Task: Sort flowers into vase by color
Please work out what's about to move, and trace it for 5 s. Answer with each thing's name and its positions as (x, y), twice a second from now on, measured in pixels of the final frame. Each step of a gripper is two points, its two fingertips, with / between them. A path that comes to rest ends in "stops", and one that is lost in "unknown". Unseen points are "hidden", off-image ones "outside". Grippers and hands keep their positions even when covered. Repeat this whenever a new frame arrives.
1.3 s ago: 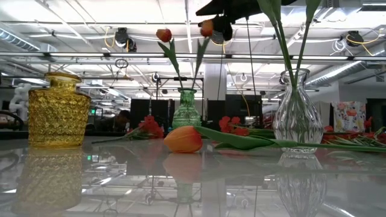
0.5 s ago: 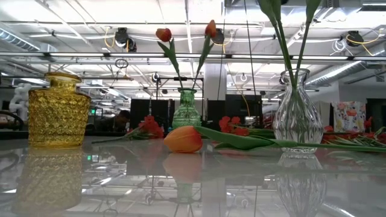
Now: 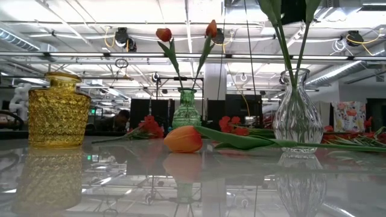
red flower bunch: (261, 129) (261, 129) (261, 129) (261, 129) (261, 129) (258, 113) (259, 85) (270, 35) hidden hidden hidden
robot's right gripper: (267, 20)/(272, 27) (274, 69)/(280, 74) (287, 101)/(291, 108) (288, 119)/(291, 123) (291, 139)/(294, 141) (284, 139)/(284, 139) (268, 100)/(268, 100) (272, 39)/(272, 39) outside outside outside

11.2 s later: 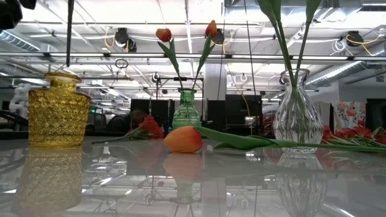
red flower bunch: (70, 29) (68, 31) (65, 34) (63, 36) (60, 39) (57, 44) (54, 49) (50, 51) stops
robot's left gripper: outside outside (64, 8)/(64, 6) (65, 14)/(61, 2) outside outside outside (27, 9)/outside outside (82, 6)/outside (105, 3)/outside

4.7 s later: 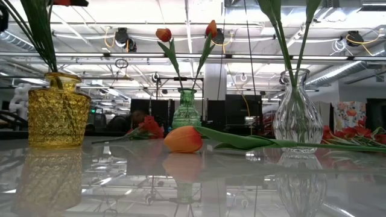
red flower bunch: (356, 137) (356, 137) (356, 137) (356, 137) (356, 137) (355, 137) (354, 135) (348, 117) (317, 68) (309, 41) (313, 17)
robot's left gripper: (90, 4)/outside outside outside outside outside outside outside outside stops
robot's right gripper: outside outside outside outside (367, 118)/outside (357, 143)/(381, 147) (366, 147)/(378, 148) (364, 135)/(365, 135) (327, 67)/(327, 67) (313, 40)/(313, 40) (320, 18)/(320, 18)

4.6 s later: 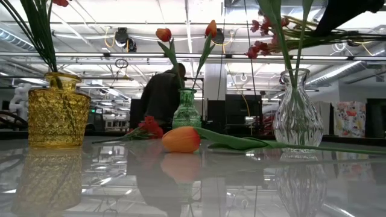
red flower bunch: (309, 37) (314, 12) (362, 8) hidden hidden hidden hidden hidden hidden hidden hidden
robot's right gripper: (316, 38)/(316, 38) (321, 14)/(321, 14) outside outside outside outside outside outside outside outside outside

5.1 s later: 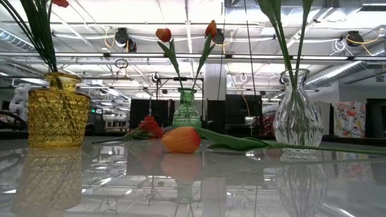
red flower bunch: hidden (91, 4) (88, 15) (84, 27) (82, 36) (84, 36) (86, 36) (83, 39) (83, 42) (90, 43) (98, 41)
robot's left gripper: outside outside outside outside outside outside outside outside (114, 1)/outside (117, 9)/(116, 7) (115, 9)/outside

